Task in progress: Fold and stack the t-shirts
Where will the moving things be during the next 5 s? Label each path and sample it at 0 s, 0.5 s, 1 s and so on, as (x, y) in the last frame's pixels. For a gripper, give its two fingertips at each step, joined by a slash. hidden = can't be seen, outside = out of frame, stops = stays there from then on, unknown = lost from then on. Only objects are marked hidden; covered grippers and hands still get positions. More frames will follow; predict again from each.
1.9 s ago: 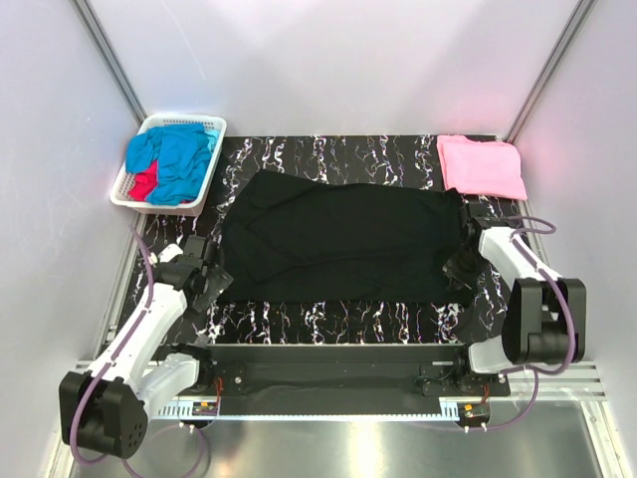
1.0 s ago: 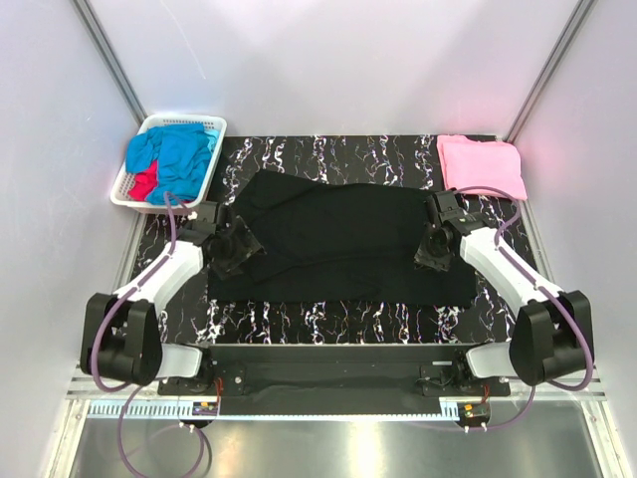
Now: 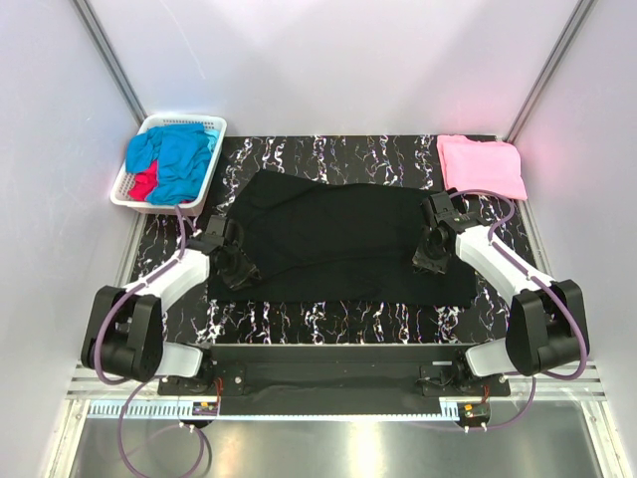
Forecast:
left gripper: (239, 290)/(260, 278) (242, 288)/(258, 279) (243, 282)/(258, 273) (257, 263)/(272, 254) (271, 243)/(286, 235) (285, 224)/(300, 216) (263, 224)/(299, 210) (240, 257)/(283, 239) (230, 277)/(275, 257) (231, 293)/(276, 274) (220, 312)/(265, 293)
right gripper: (413, 268)/(442, 275) (413, 268)/(442, 275) (413, 268)/(442, 275) (412, 268)/(441, 274) (410, 267)/(439, 274) (409, 267)/(438, 273) (409, 266)/(438, 272) (406, 257)/(436, 263) (401, 262)/(431, 265) (402, 266)/(432, 269) (403, 272)/(433, 277)

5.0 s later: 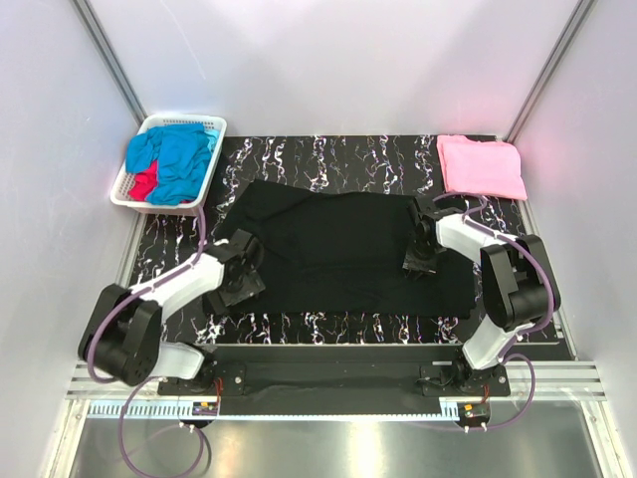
left gripper: (219, 314)/(264, 294) (212, 305)/(255, 282) (216, 283)/(254, 261) (228, 251)/(258, 232) (241, 220)/(262, 204) (239, 218)/(259, 202) (238, 217)/(256, 200) (238, 216)/(256, 199) (236, 209)/(255, 190) (237, 203)/(254, 186) (238, 201)/(253, 187)
right gripper: (403, 273)/(433, 278) (408, 274)/(438, 280) (409, 272)/(439, 278) (408, 268)/(439, 274) (407, 263)/(438, 269) (406, 262)/(437, 268) (405, 262)/(437, 267) (405, 262)/(437, 267) (406, 262)/(437, 267) (413, 215)/(441, 225) (437, 199)/(461, 209)

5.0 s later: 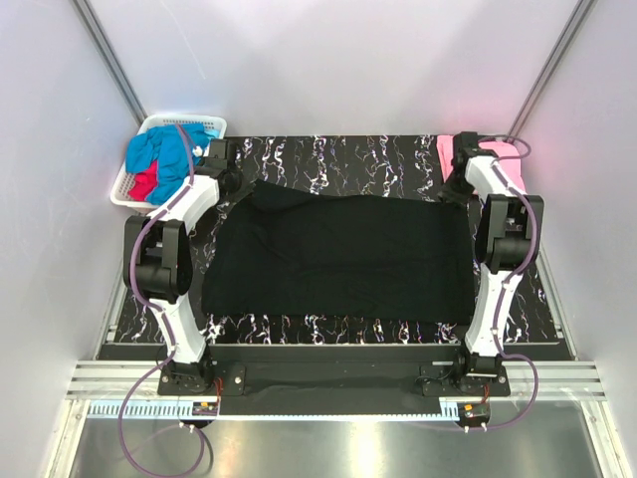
black t-shirt: (335, 258) (335, 258) (335, 258) (335, 258) (335, 259) (334, 261) (332, 267) (330, 274) stops
left gripper: (238, 201)/(253, 187) (240, 199)/(252, 188) (243, 196)/(250, 190) (245, 194)/(248, 191) (243, 190)/(246, 187) (236, 186)/(239, 183) (228, 205)/(231, 202) (221, 231)/(224, 228) (211, 257)/(220, 247) (219, 268)/(239, 255) (235, 268)/(265, 256)
right gripper: (439, 198)/(463, 208) (459, 188)/(479, 199) (454, 194)/(474, 205) (455, 199)/(469, 207) (460, 207)/(465, 210) (464, 214)/(468, 216) (463, 223)/(467, 225) (461, 246)/(465, 248) (458, 253)/(471, 262) (447, 258)/(467, 271) (436, 258)/(459, 271)

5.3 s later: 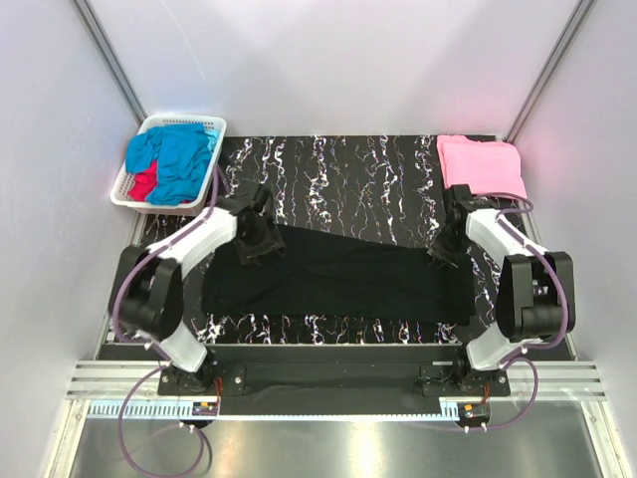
black t-shirt: (328, 276) (328, 271) (328, 263) (326, 249) (322, 236) stops
left gripper: (246, 268)/(283, 256) (251, 262)/(287, 251) (254, 247)/(290, 237) (250, 231)/(286, 220) (246, 215)/(282, 201) (254, 215)/(294, 204) (260, 245)/(297, 238) (242, 259)/(270, 248) (236, 257)/(258, 243) (232, 257)/(250, 243) (227, 256)/(245, 241)
right gripper: (429, 259)/(453, 271) (424, 257)/(449, 267) (420, 245)/(446, 254) (418, 232)/(444, 240) (419, 220)/(446, 227) (425, 229)/(452, 237) (417, 253)/(444, 260) (381, 257)/(408, 260) (316, 254)/(341, 252) (267, 251)/(290, 247) (254, 259)/(276, 253)

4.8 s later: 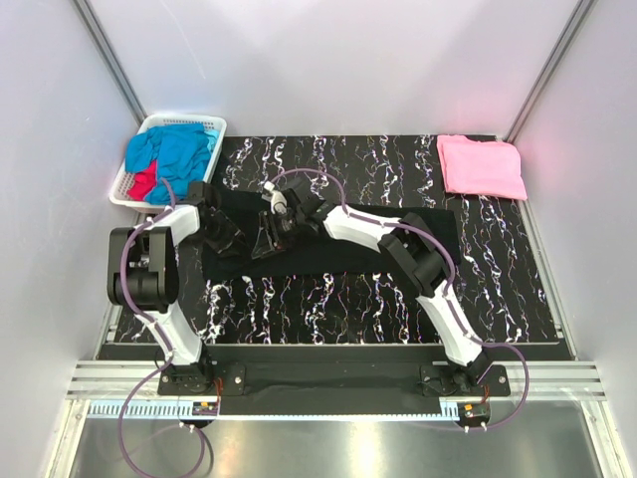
right gripper: (253, 258)/(275, 253) (256, 260)/(278, 254) (258, 252)/(277, 248) (259, 250)/(277, 246) (260, 250)/(276, 246) (262, 253)/(275, 249) (261, 249)/(272, 245) (261, 247)/(270, 244) (266, 252)/(275, 249) (276, 264)/(289, 262) (284, 273)/(304, 267)

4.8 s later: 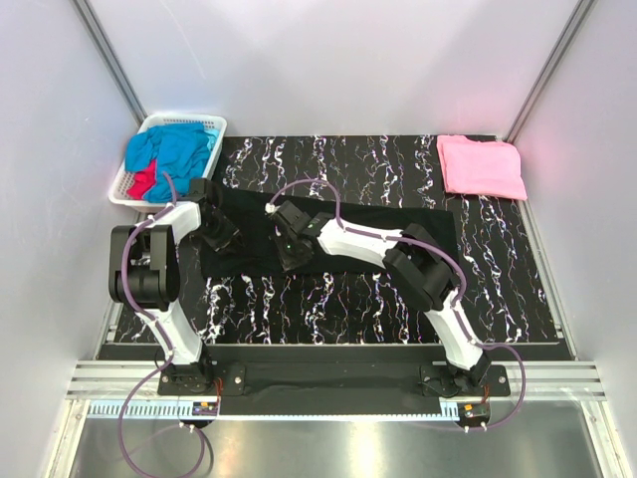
black t-shirt: (320, 236) (320, 238) (320, 239) (320, 239) (320, 239) (319, 240) (319, 244) (321, 248) (327, 250) stops
left gripper: (222, 254)/(242, 238) (217, 244)/(239, 226) (219, 237)/(244, 220) (251, 243)/(281, 237) (267, 253)/(296, 248) (265, 256)/(293, 250) (254, 269)/(283, 262) (246, 278)/(277, 270) (243, 275)/(275, 267) (246, 260)/(276, 251) (253, 237)/(280, 227)
right gripper: (283, 273)/(298, 269) (287, 273)/(310, 265) (299, 262)/(332, 252) (383, 234)/(417, 240) (409, 233)/(439, 244) (402, 236)/(431, 247) (405, 238)/(433, 248) (422, 239)/(449, 249) (438, 237)/(463, 246) (441, 231)/(465, 241) (437, 222)/(461, 235)

